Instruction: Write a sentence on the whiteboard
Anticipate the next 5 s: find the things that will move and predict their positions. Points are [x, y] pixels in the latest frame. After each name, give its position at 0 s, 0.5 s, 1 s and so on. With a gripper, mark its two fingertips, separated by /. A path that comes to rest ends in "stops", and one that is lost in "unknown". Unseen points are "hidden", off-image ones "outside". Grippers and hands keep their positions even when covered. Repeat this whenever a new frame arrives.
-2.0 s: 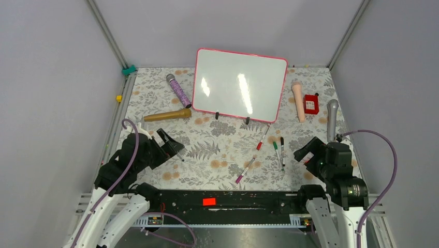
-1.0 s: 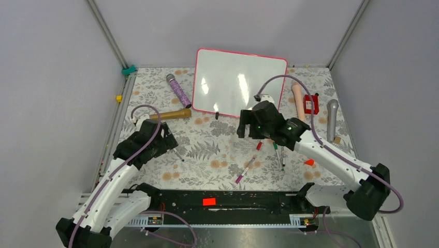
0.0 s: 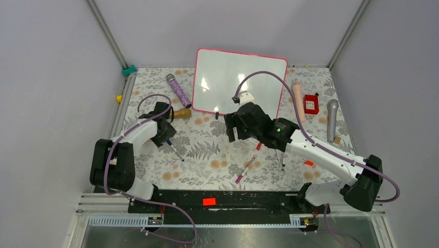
blue marker: [176, 151] [183, 144] [190, 135] [196, 127] [198, 125] [198, 125] [199, 125] [208, 127] [233, 127] [235, 136] [231, 136]
blue marker cap: [169, 143] [176, 137] [183, 130] [188, 123] [189, 123] [189, 123] [189, 123] [199, 123] [224, 125] [226, 136] [221, 136]
robot's left gripper: [162, 144]/[170, 137] [167, 142]/[168, 141] [180, 132]/[180, 131] [189, 123]/[189, 122] [189, 123]/[189, 122] [189, 124]/[190, 122] [190, 124]/[190, 122] [190, 131]/[192, 115] [200, 120]/[210, 109] [212, 130]/[219, 142] [217, 131]/[220, 143]
robot's right gripper: [227, 132]/[244, 126] [228, 131]/[244, 126] [211, 126]/[227, 124] [195, 126]/[209, 127] [194, 124]/[199, 125] [195, 129]/[200, 130] [196, 128]/[198, 129] [203, 128]/[204, 128] [231, 127]/[232, 128] [236, 136]/[237, 137] [232, 136]/[232, 137]

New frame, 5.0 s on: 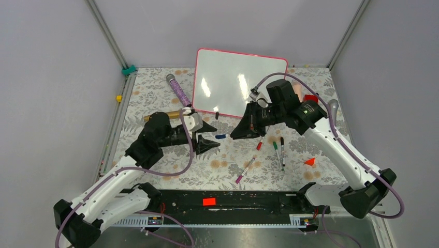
blue marker: [230, 136] [236, 135] [261, 129] [264, 125] [270, 123] [276, 120] [287, 117] [303, 117] [299, 83] [301, 72] [296, 74]
blue marker cap: [221, 136] [219, 138] [216, 144] [226, 141] [236, 148] stops
robot's left gripper: [217, 131]/[220, 143] [224, 138]/[224, 139] [215, 146]/[215, 148] [230, 139]/[231, 141] [228, 139]/[237, 145] [223, 119]/[238, 123] [194, 109]/[206, 99] [170, 104]/[181, 92] [175, 93]/[183, 79] [182, 77]/[188, 65] [187, 73]/[191, 61]
robot's right gripper: [232, 136]/[232, 137] [230, 136]/[230, 136] [253, 133]/[254, 134] [257, 125]/[258, 126] [267, 124]/[268, 125] [270, 123]/[271, 123] [281, 118]/[282, 119] [302, 115]/[303, 116] [297, 77]/[297, 78] [298, 72]/[299, 73] [293, 71]/[294, 72]

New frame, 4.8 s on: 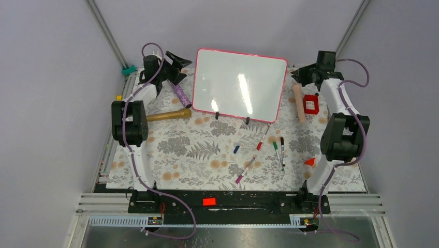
pink-framed whiteboard: [239, 85] [239, 85] [242, 86] [240, 88] [239, 89] [237, 90] [238, 91] [238, 93] [238, 100] [235, 106] [232, 107]
blue marker: [296, 74] [294, 73] [292, 79] [290, 86] [288, 83] [287, 80] [287, 85] [288, 91] [289, 96] stops
robot's left gripper: [186, 74]/[191, 62] [194, 74]/[195, 64] [203, 84]/[204, 74] [207, 88]/[208, 78] [201, 89]/[203, 79] [191, 86]/[192, 76] [193, 88]/[195, 77] [196, 89]/[197, 78] [197, 100]/[198, 89] [202, 105]/[204, 95] [189, 104]/[192, 92]
robot's right gripper: [293, 74]/[293, 75] [291, 71]/[291, 72] [283, 77]/[283, 78] [282, 86]/[282, 87] [281, 85]/[281, 86] [275, 78]/[275, 79] [272, 90]/[272, 91] [272, 93]/[273, 93] [272, 97]/[273, 98] stops

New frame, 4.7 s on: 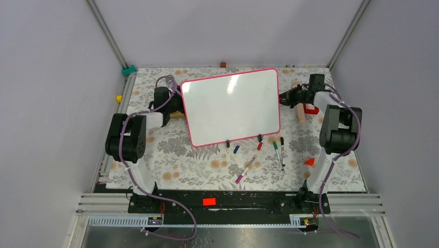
blue marker: [283, 99] [288, 95] [293, 91] [296, 90] [295, 93] [298, 85] [281, 79] [253, 82] [241, 88] [225, 89] [209, 91]
robot's left gripper: [200, 107]/[202, 96] [180, 103]/[184, 91] [178, 119]/[182, 108] [182, 126]/[186, 116] [189, 127]/[193, 116] [171, 126]/[178, 112] [172, 119]/[183, 111] [178, 107]/[191, 100] [173, 87]/[184, 77] [182, 85]/[188, 72] [187, 83]/[191, 69]
robot's right gripper: [272, 98]/[272, 99] [282, 97]/[282, 98] [290, 93]/[290, 94] [291, 92]/[291, 93] [291, 93]/[291, 93] [296, 85]/[296, 86] [281, 80]/[281, 80] [246, 85]/[248, 85] [240, 87]/[241, 87] [223, 91]/[224, 90] [202, 90]/[203, 90]

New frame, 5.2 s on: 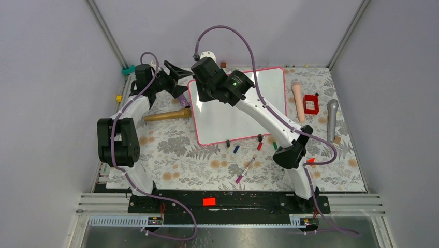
robot's left gripper: [188, 87]/[192, 73] [189, 89]/[192, 75] [191, 90]/[193, 76] [195, 92]/[198, 78] stops
robot's right gripper: [202, 94]/[203, 94] [198, 95]/[199, 95] [202, 90]/[203, 89] [202, 91]/[203, 90] [201, 94]/[202, 93] [202, 95]/[203, 95] [202, 95]/[203, 95] [203, 95]/[204, 95] [205, 92]/[206, 92] [207, 87]/[208, 87] [209, 93]/[210, 92]

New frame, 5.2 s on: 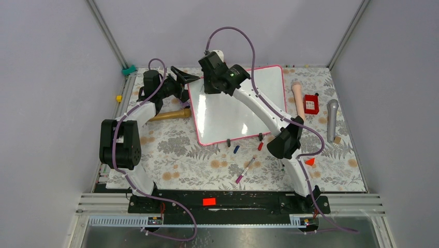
blue marker: hidden hidden hidden hidden [233, 77] [237, 80] [242, 92] [245, 89] [240, 83] [235, 80] [233, 79]
robot's left gripper: [197, 91]/[199, 78] [197, 91]/[199, 77] [197, 91]/[199, 78] [196, 90]/[198, 77] [181, 88]/[186, 78] [165, 96]/[179, 94] [167, 101]/[181, 104] [176, 94]/[184, 96] [180, 80]/[184, 79] [180, 80]/[183, 81] [195, 86]/[197, 87]
robot's right gripper: [209, 90]/[210, 90] [211, 85]/[212, 85] [214, 92]/[216, 92] [222, 79]/[223, 79] [229, 78]/[230, 77] [234, 79]/[235, 79] [239, 93]/[240, 93] [243, 89]/[244, 89] [238, 82]/[239, 82] [230, 77]/[231, 77] [229, 78]/[230, 78]

